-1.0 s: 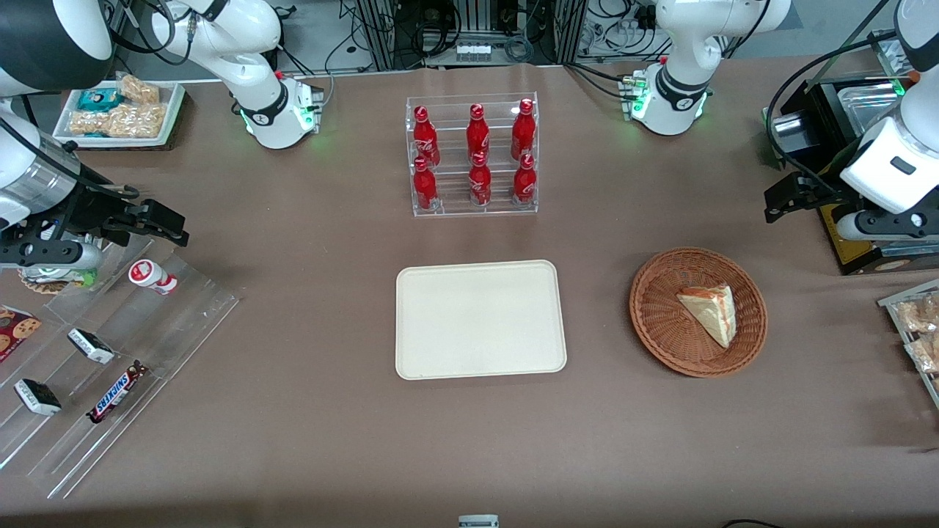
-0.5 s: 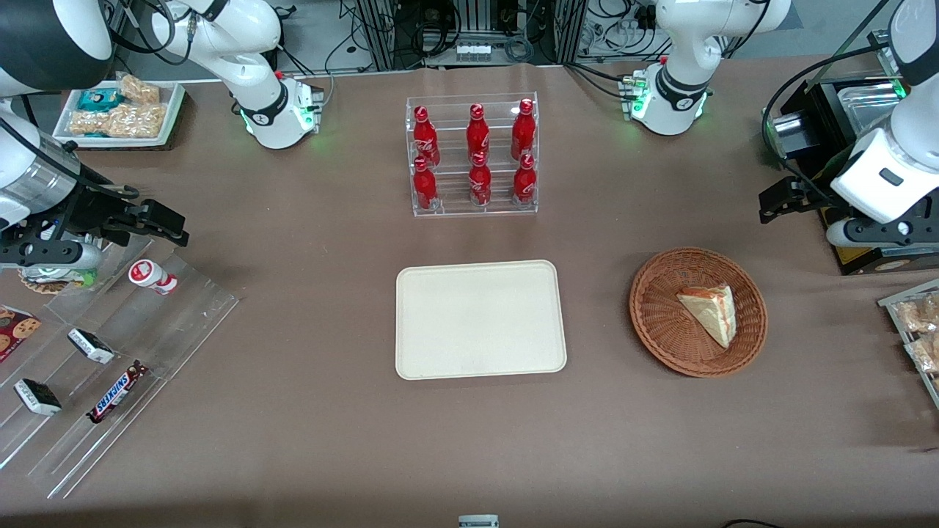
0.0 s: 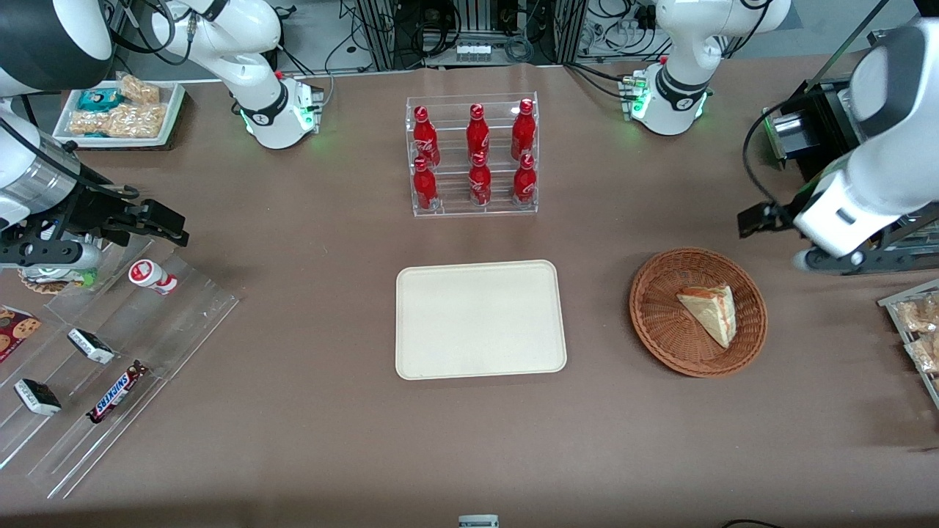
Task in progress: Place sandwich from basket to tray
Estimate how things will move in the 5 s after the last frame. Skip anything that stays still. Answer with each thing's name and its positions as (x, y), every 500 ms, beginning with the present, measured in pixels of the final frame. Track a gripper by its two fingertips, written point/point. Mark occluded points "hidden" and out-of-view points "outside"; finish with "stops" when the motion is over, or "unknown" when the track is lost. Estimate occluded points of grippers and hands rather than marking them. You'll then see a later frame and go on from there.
triangular sandwich: (710, 312) (710, 312) (710, 312) (710, 312) (710, 313) (688, 319) (591, 329) (496, 326) (479, 322) stops
gripper: (743, 232)/(799, 232) (714, 272)/(760, 270) (718, 292)/(756, 276) (714, 312)/(737, 283) (709, 310)/(722, 295) (704, 312)/(711, 305) (577, 320)/(583, 317) (495, 310)/(502, 309) (477, 308)/(483, 307) (463, 313)/(496, 307) (538, 309)/(586, 291)

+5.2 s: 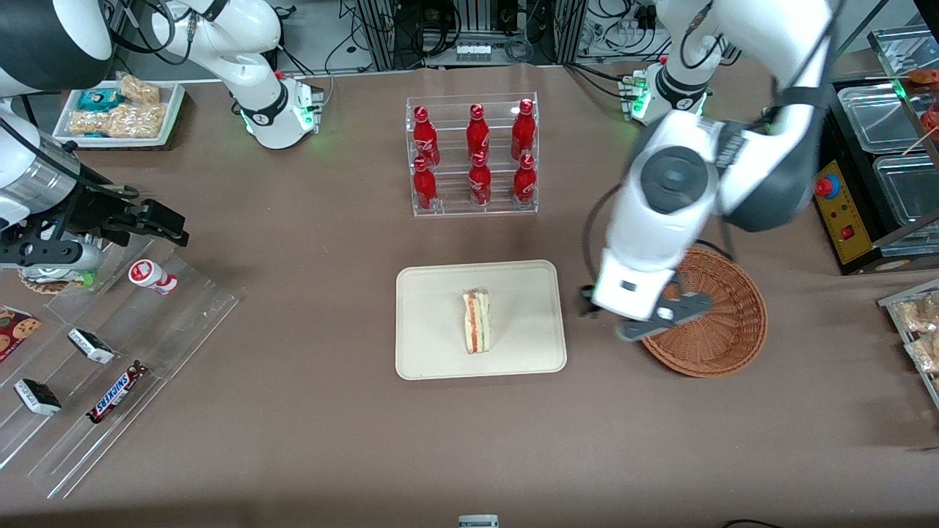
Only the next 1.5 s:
gripper: (598, 314)/(646, 295) (696, 285)/(748, 272) (765, 243)/(825, 242) (797, 225)/(863, 233)

